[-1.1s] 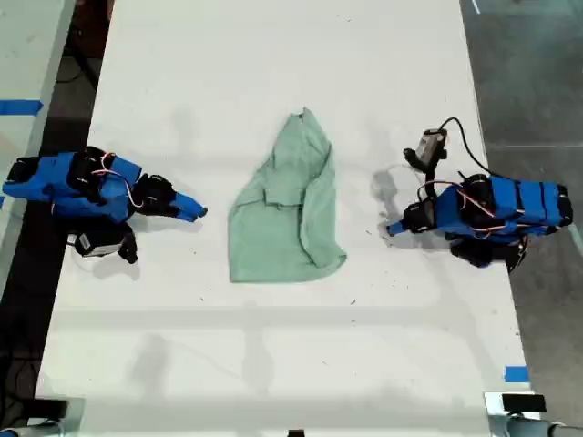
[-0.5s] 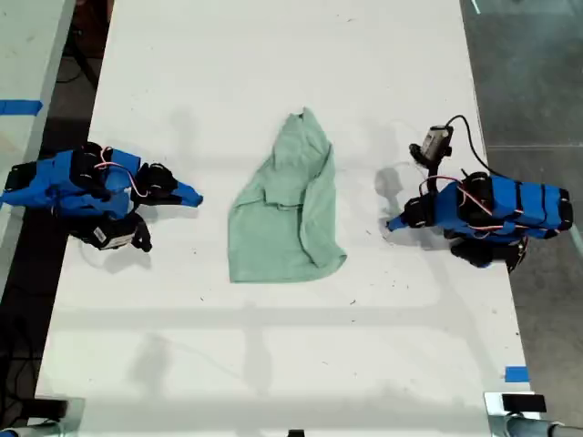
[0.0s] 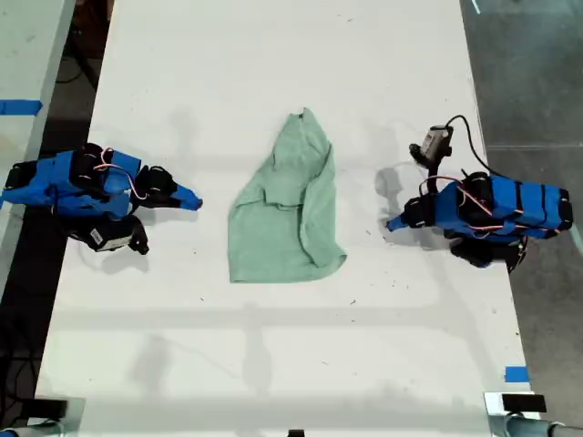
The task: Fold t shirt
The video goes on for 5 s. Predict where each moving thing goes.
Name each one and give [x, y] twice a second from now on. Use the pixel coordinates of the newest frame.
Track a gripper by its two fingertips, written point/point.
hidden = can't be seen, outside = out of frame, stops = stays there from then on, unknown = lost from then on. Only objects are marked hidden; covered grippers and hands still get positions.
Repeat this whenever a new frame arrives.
light green t-shirt: [289, 213] [289, 213] [289, 213] [289, 213] [287, 213] [292, 209] [300, 203] stops
robot's left gripper: [200, 211]/[200, 211] [198, 211]/[198, 211] [212, 231]/[217, 230] [233, 243]/[245, 244] [232, 239]/[232, 239] [269, 232]/[269, 233] [301, 225]/[305, 226] [299, 212]/[301, 212] [221, 161]/[221, 161] [198, 192]/[198, 192] [198, 196]/[198, 196]

